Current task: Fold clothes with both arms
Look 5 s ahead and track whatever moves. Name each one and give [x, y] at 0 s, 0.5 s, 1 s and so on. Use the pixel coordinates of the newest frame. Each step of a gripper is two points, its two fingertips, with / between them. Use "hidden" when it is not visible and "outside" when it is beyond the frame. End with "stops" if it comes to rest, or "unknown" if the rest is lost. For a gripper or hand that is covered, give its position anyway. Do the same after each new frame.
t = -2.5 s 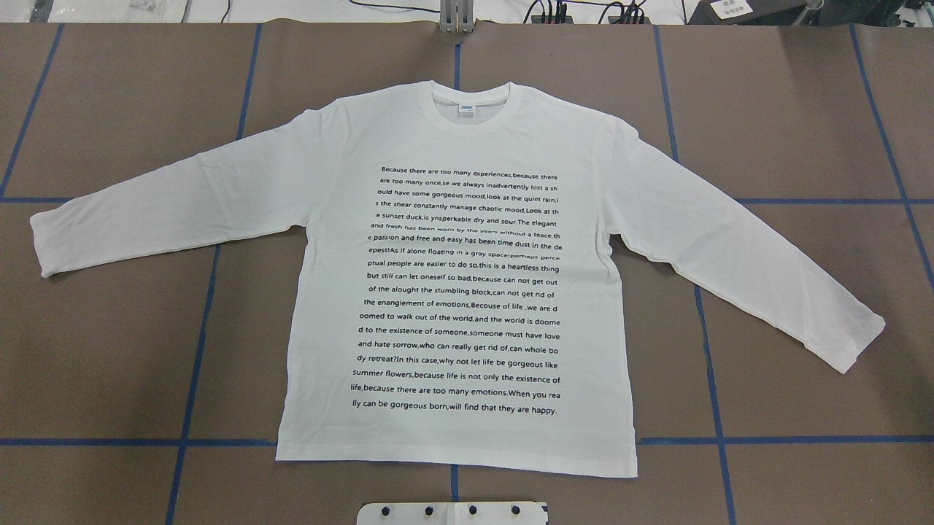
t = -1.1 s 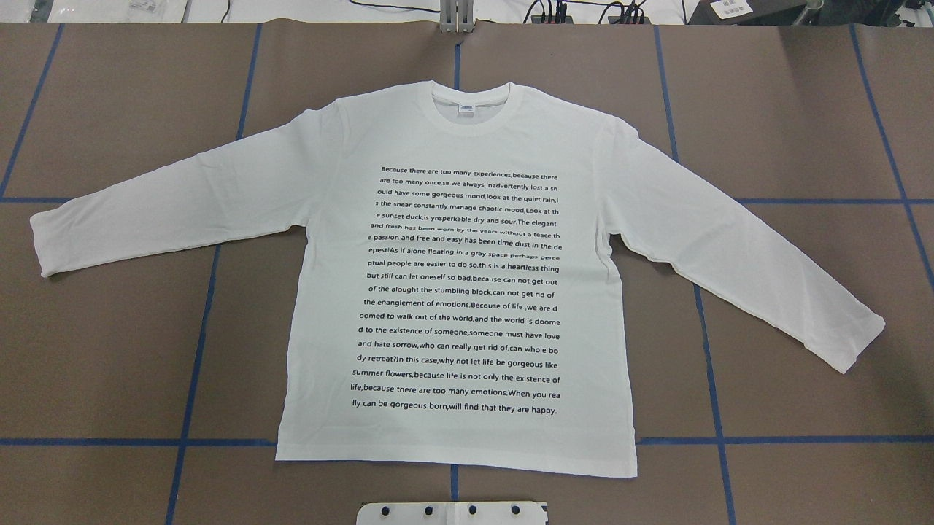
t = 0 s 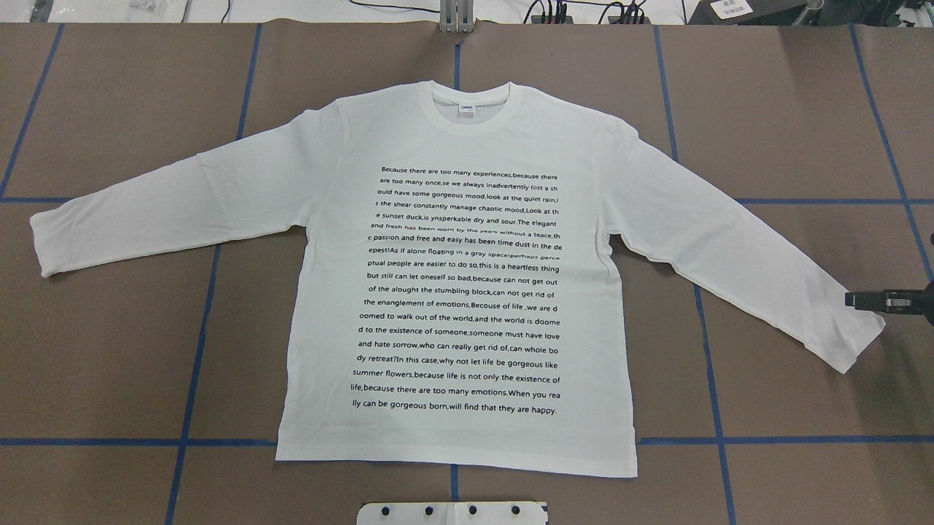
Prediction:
white long-sleeved shirt: [458, 274] [458, 274] [458, 274] [458, 274] [457, 274] [456, 274] [447, 271] [436, 269] [425, 270] stops
robot's right gripper: [846, 298]/[885, 298] [857, 306]/[889, 306] [857, 313]/[886, 313] [859, 315]/[875, 315] [861, 310]/[862, 310] [841, 266]/[842, 266] [750, 166]/[750, 166] [643, 77]/[644, 77] [459, 33]/[460, 33] [378, 95]/[379, 95] [367, 131]/[368, 131]

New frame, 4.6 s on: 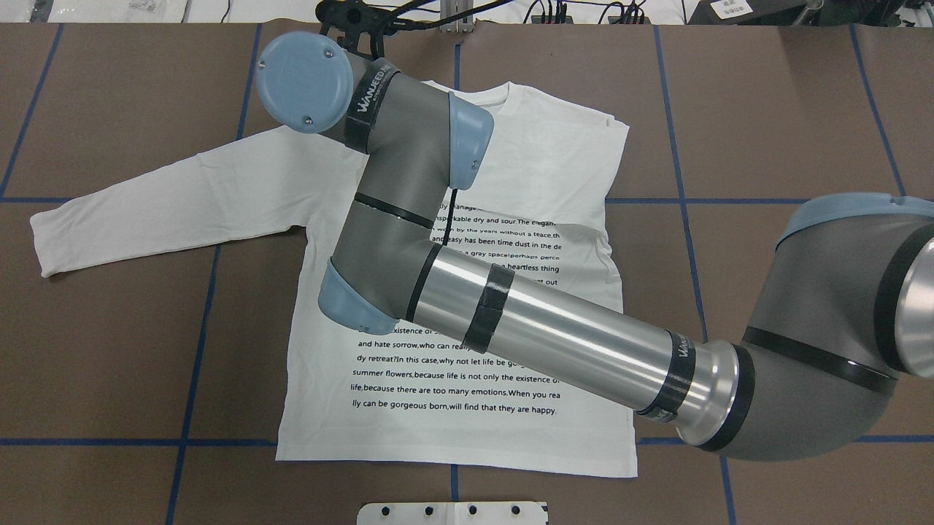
robot's left gripper: outside outside outside outside outside outside outside outside/[31, 278] [21, 247]/[53, 278] [41, 254]/[60, 273] [45, 257]/[60, 273]
robot's right gripper: [373, 110]/[373, 110] [365, 133]/[369, 133] [332, 119]/[382, 128] [358, 103]/[416, 115] [461, 93]/[521, 96] [612, 106]/[673, 98] [721, 131]/[781, 116] [746, 137]/[806, 120] stops

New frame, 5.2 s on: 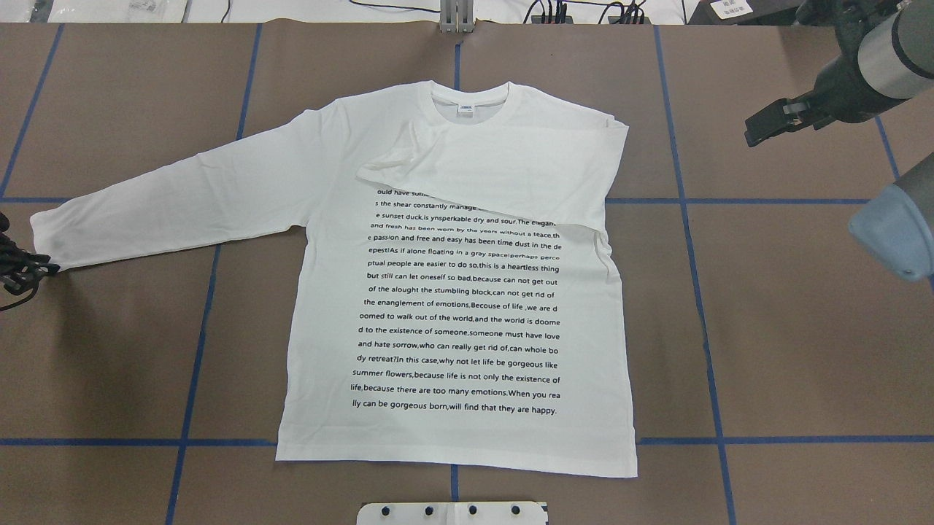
white long-sleeved shirt: [423, 273] [425, 273] [427, 273] [436, 272] [443, 272] [451, 274] [456, 278] stops
robot's left gripper: [48, 261]/[59, 272] [55, 267]/[56, 268] [70, 244]/[71, 245] [113, 152]/[114, 152] [196, 66]/[196, 66] [310, 22]/[310, 22] [477, 68]/[478, 68] [526, 163]/[529, 163] [505, 199]/[544, 196] [375, 155]/[426, 166] [222, 104]/[263, 131]
robot's right gripper: [749, 140]/[809, 124] [749, 139]/[809, 123] [748, 139]/[809, 123] [748, 139]/[809, 123] [748, 139]/[809, 123] [747, 139]/[808, 123] [747, 137]/[808, 122] [748, 137]/[809, 122] [736, 134]/[798, 121] [635, 136]/[697, 130] [517, 141]/[575, 133]

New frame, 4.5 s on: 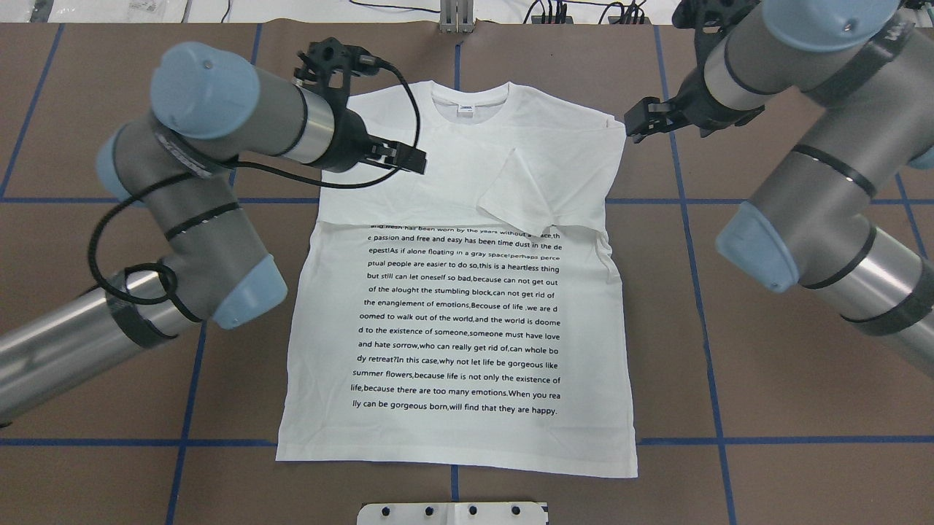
robot's left gripper: [375, 155]/[426, 166] [222, 104]/[263, 131] [179, 102]/[217, 131] [174, 105]/[212, 135] stops
robot's right gripper: [635, 136]/[697, 130] [517, 141]/[575, 133] [467, 173]/[514, 161] [476, 194]/[518, 180] [476, 198]/[516, 184] [471, 205]/[507, 193] [478, 205]/[496, 199] [489, 201]/[490, 201] [530, 180]/[531, 180] [597, 163]/[598, 162] [598, 167]/[619, 157]

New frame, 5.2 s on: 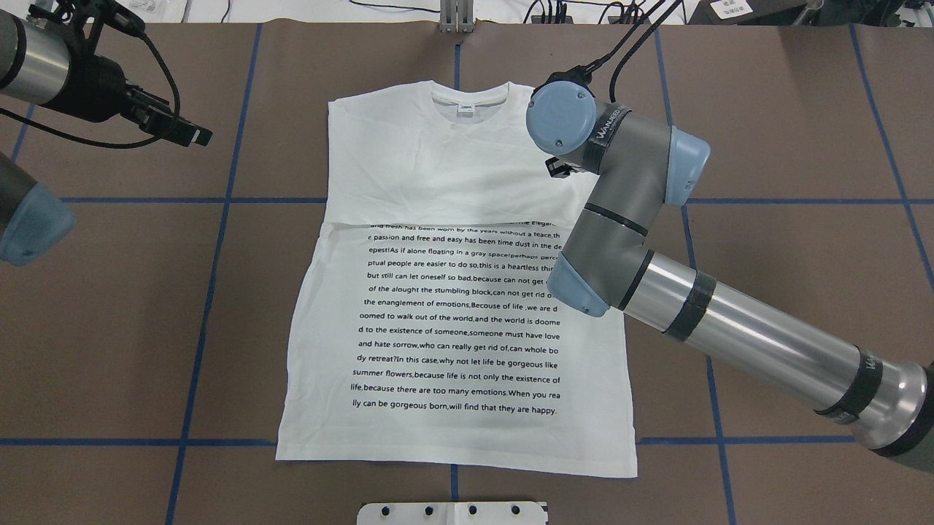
robot's left gripper: [169, 109]/[208, 138] [172, 137]/[215, 160] [201, 253]/[251, 264] [243, 394]/[298, 396] [253, 442]/[307, 442] [271, 448]/[301, 447] [289, 450]/[313, 449] [289, 449]/[309, 449] [283, 450]/[303, 450] [292, 449]/[292, 449] [300, 447]/[301, 447]
robot's right gripper: [581, 166]/[613, 151] [575, 190]/[630, 175] [608, 273]/[670, 273] [619, 362]/[683, 365] [618, 376]/[682, 379] [617, 379]/[681, 381] [616, 380]/[681, 382] [615, 380]/[680, 383] [614, 382]/[678, 384] [611, 391]/[675, 393] [599, 430]/[655, 434]

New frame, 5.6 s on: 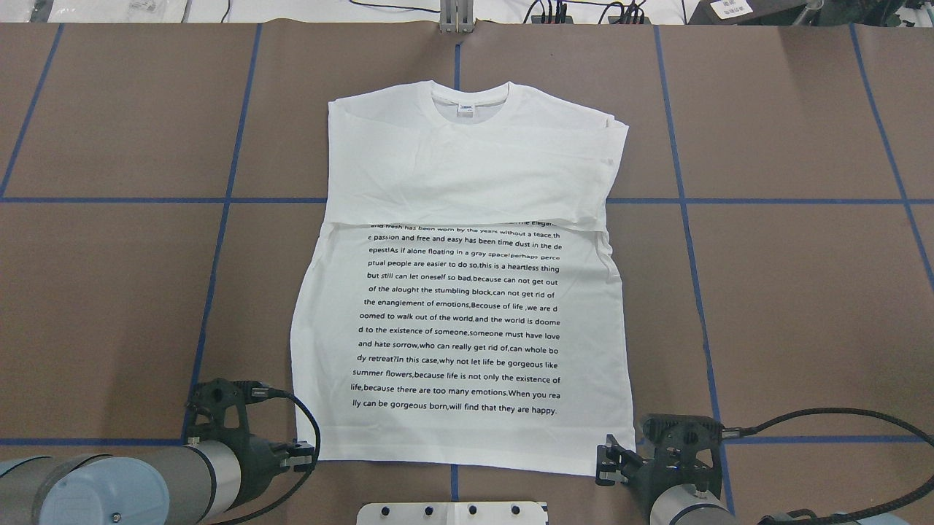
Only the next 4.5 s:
white long-sleeved shirt: [464, 284] [464, 284] [464, 284] [464, 284] [465, 284] [465, 284] [463, 306] [459, 314] [455, 282] [450, 237]
robot's left gripper: [305, 447]/[306, 447] [306, 447]/[306, 447] [304, 447]/[305, 447] [304, 446]/[305, 446] [304, 446]/[305, 446] [305, 446]/[306, 446] [290, 458]/[291, 458] [237, 460]/[237, 460] [263, 338]/[263, 338] [246, 188]/[247, 188]
robot's right gripper: [609, 440]/[643, 441] [611, 445]/[643, 447] [613, 453]/[641, 454] [615, 459]/[640, 459] [618, 461]/[637, 461] [623, 460]/[624, 460] [650, 447]/[652, 447] [695, 430]/[697, 430] [658, 300]/[660, 300] [656, 174]/[657, 174]

